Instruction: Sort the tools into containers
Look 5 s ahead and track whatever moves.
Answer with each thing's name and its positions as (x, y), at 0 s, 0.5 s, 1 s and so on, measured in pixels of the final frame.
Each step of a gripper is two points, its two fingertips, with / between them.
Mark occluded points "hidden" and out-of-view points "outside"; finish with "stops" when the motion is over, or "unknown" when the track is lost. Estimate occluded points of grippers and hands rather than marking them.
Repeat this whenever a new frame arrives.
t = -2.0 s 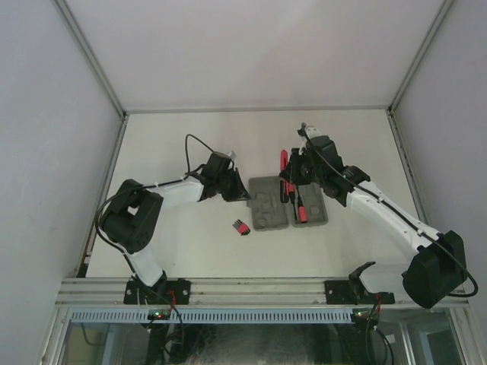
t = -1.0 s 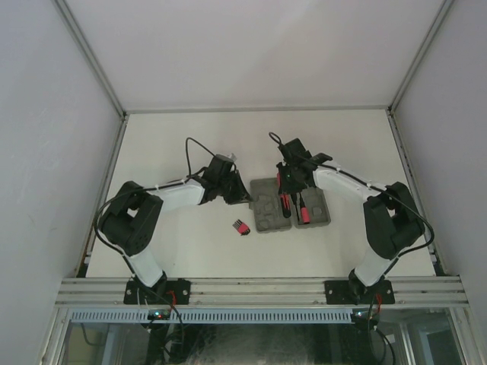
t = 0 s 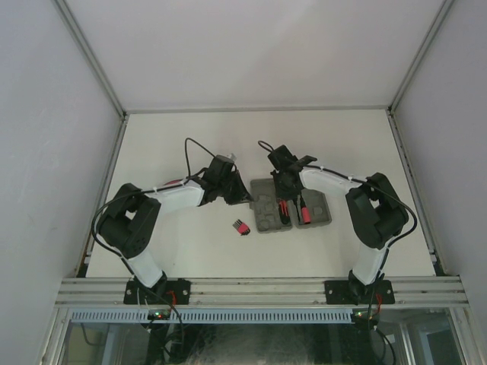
left gripper: (253, 202)/(253, 201) (253, 202)/(253, 201) (253, 202)/(253, 201) (253, 202)/(253, 201) (253, 203)/(253, 201) (253, 203)/(253, 202) (252, 203)/(253, 202) (252, 203)/(253, 202) (252, 203)/(253, 202) (249, 199)/(250, 197) (236, 197)/(239, 193)
right gripper: (278, 198)/(285, 198) (278, 199)/(284, 199) (279, 200)/(284, 200) (279, 200)/(284, 200) (279, 201)/(284, 201) (279, 201)/(284, 201) (279, 201)/(283, 201) (278, 202)/(283, 202) (278, 202)/(282, 202) (273, 190)/(279, 193) (274, 185)/(281, 190)

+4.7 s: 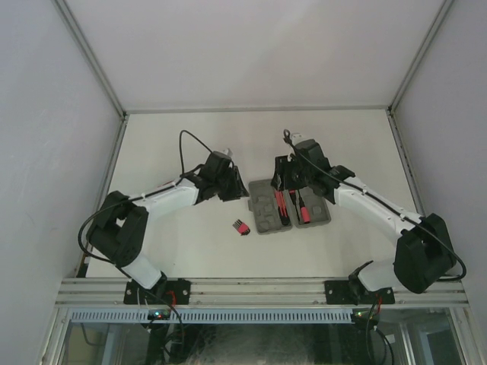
black tape roll with red label: hidden hidden (212, 191) (212, 191) (212, 191) (212, 191) (214, 188) (221, 175) (234, 153) (246, 144) (253, 142)
left gripper: (248, 197)/(249, 195) (228, 197)/(232, 191) (207, 196)/(215, 188) (205, 197)/(213, 188) (205, 194)/(212, 187) (206, 192)/(211, 187) (209, 189)/(212, 186) (215, 177)/(218, 173) (230, 156)/(231, 152) (243, 146)/(244, 142) (251, 145)/(251, 141)
right gripper: (272, 186)/(279, 190) (275, 184)/(282, 189) (278, 183)/(286, 189) (278, 183)/(286, 189) (278, 184)/(286, 190) (277, 184)/(286, 190) (277, 184)/(286, 190) (277, 178)/(288, 186) (273, 166)/(290, 180) (268, 158)/(278, 176) (269, 153)/(256, 174)

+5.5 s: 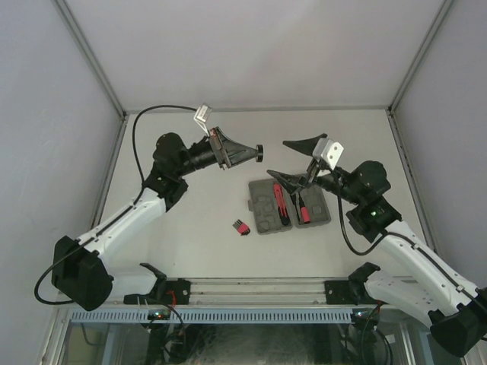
black tape roll with red label: (259, 153) (263, 158) (267, 162) (269, 164) (271, 166) (272, 167) (272, 168) (274, 168) (276, 170) (272, 181) (271, 197)
left gripper: (258, 155)/(258, 151) (262, 159)/(262, 155) (266, 163)/(266, 158) (268, 164)/(268, 160) (271, 166)/(271, 162) (272, 167)/(272, 163) (272, 167)/(272, 163) (269, 165)/(269, 160) (257, 161)/(257, 157) (239, 166)/(239, 162) (228, 170)/(229, 166)
right gripper: (282, 142)/(267, 171) (281, 146)/(269, 179) (278, 149)/(269, 182) (276, 152)/(268, 184) (276, 153)/(268, 183) (276, 153)/(269, 179) (275, 157)/(269, 177) (277, 157)/(271, 177) (280, 162)/(274, 178) (272, 177)/(272, 186) (266, 195)/(275, 201)

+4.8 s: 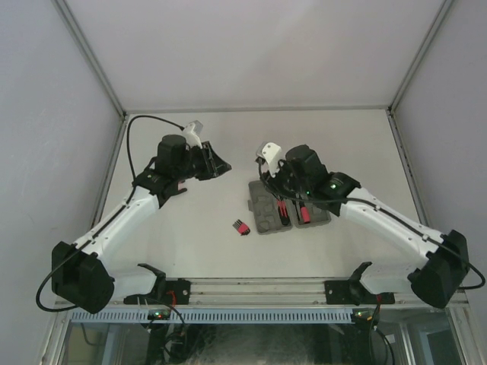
black tape roll with red label: (269, 189) (272, 204) (272, 209) (271, 212) (272, 217) (269, 221) (268, 223) (266, 224) stops
left gripper: (230, 170)/(231, 166) (226, 170)/(227, 167) (225, 171)/(226, 167) (225, 172)/(226, 169) (225, 172)/(226, 169) (225, 173)/(225, 169) (225, 173)/(225, 169) (225, 173)/(225, 170) (225, 174)/(225, 170) (226, 178)/(227, 174) (242, 204)/(244, 200)
right gripper: (266, 185)/(273, 192) (267, 203)/(277, 206) (267, 210)/(278, 208) (266, 214)/(276, 210) (266, 218)/(277, 214) (263, 222)/(275, 218) (263, 224)/(274, 220) (261, 224)/(274, 220) (261, 219)/(275, 216) (273, 211)/(277, 208) (269, 218)/(272, 217)

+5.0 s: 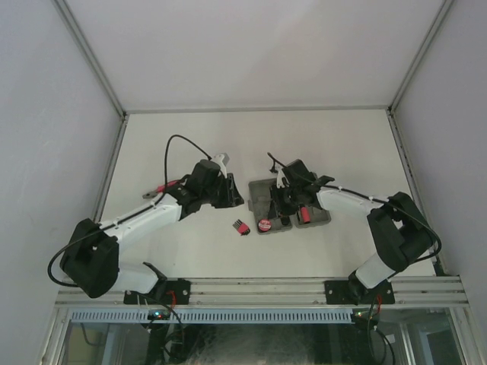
left gripper: (243, 205)/(244, 201) (248, 206)/(250, 203) (251, 209)/(252, 206) (251, 210)/(252, 207) (253, 214)/(253, 211) (254, 220)/(255, 216) stops

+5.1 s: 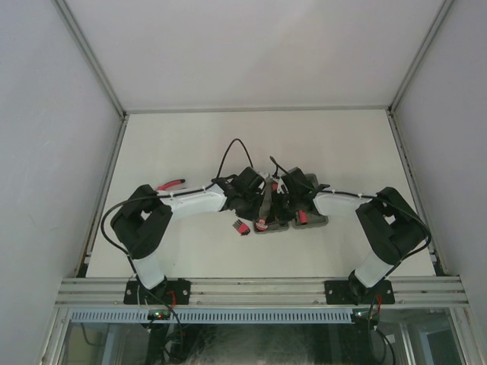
left gripper: (255, 221)/(257, 219) (255, 221)/(257, 218) (255, 221)/(257, 218) (255, 220)/(257, 218) (254, 215)/(257, 213) (236, 202)/(241, 199) (204, 184)/(211, 180) (176, 190)/(192, 178) (162, 200)/(183, 181) (159, 206)/(180, 182) (161, 202)/(177, 183)
right gripper: (266, 223)/(269, 222) (266, 222)/(269, 222) (266, 222)/(269, 222) (267, 215)/(270, 217) (270, 208)/(274, 210) (279, 199)/(285, 204) (292, 188)/(298, 197) (303, 183)/(310, 195) (304, 186)/(311, 198) (301, 189)/(309, 200) (299, 191)/(308, 201)

